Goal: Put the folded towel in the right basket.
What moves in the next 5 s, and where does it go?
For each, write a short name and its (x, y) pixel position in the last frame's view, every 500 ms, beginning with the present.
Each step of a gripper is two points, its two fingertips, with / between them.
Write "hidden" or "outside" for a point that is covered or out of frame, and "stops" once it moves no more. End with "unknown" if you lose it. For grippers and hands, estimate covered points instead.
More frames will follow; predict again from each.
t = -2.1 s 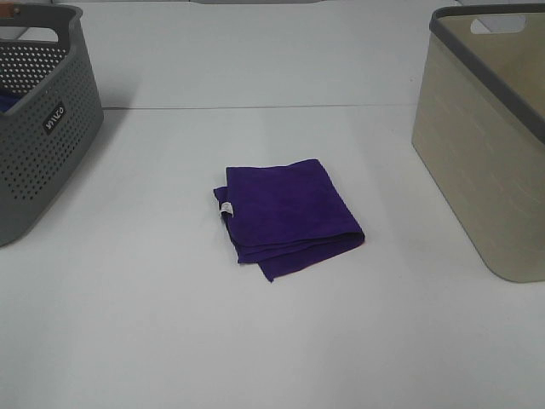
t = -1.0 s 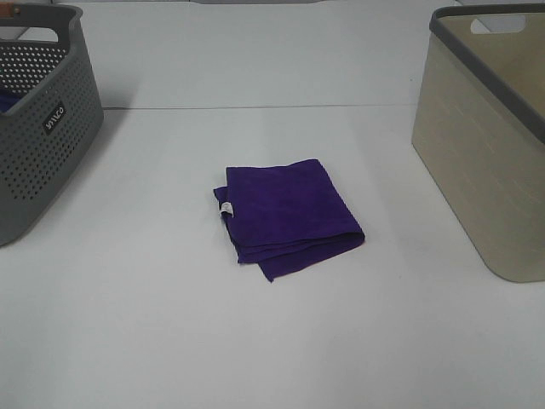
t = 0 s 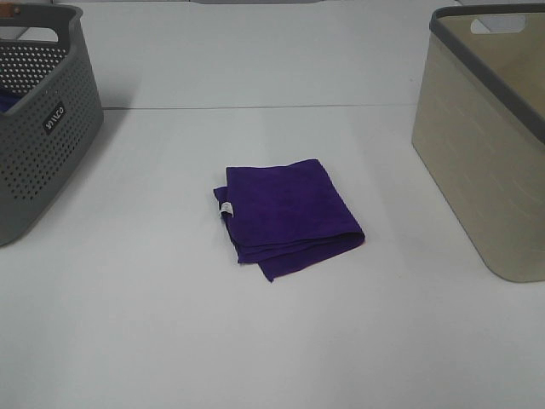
black robot gripper: outside outside outside outside outside (510, 133)/(540, 145) (413, 129)/(469, 139) (350, 145)/(418, 154) (325, 182)/(387, 192) (322, 203)/(383, 207) (312, 216)/(374, 222)

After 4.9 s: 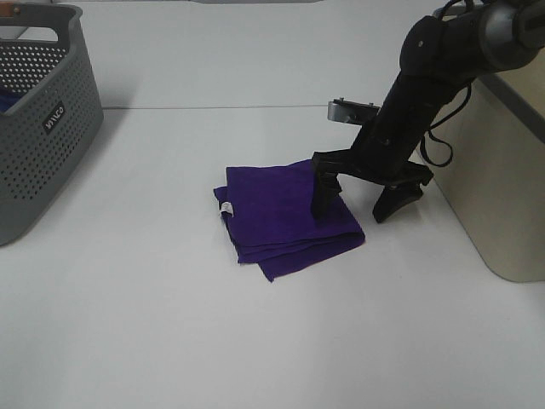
folded purple towel: (289, 216) (287, 216) (281, 216) (267, 214) (253, 212) (277, 174) (370, 72) (468, 16) (505, 38) (530, 53) hidden
black robot gripper: (317, 216)/(378, 222) (300, 216)/(361, 224) (289, 216)/(342, 224) (285, 216)/(320, 220) (281, 215)/(299, 216) (295, 156)/(302, 156) (318, 76)/(325, 75) outside outside outside outside

